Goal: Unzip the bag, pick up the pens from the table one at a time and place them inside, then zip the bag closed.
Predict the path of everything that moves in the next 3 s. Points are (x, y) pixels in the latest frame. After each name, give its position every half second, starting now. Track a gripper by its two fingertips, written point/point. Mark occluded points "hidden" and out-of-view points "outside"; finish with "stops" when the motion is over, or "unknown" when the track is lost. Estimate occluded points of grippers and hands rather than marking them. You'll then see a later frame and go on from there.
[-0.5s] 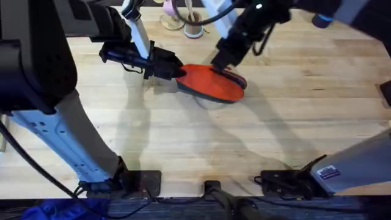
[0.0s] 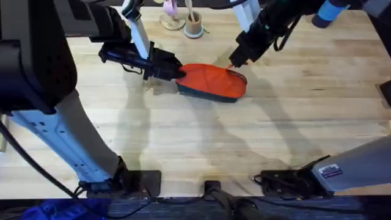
robot's left gripper: (186, 71)/(186, 71) (186, 72)/(186, 72) (186, 72)/(186, 72) (185, 73)/(185, 73) (185, 73)/(185, 73) (185, 66)/(185, 78) (183, 64)/(183, 83)
robot's right gripper: (236, 62)/(236, 62) (252, 69)/(252, 69) (258, 75)/(258, 75) (262, 91)/(263, 91) (260, 90)/(287, 81) (266, 87)/(295, 77) (266, 85)/(295, 75)

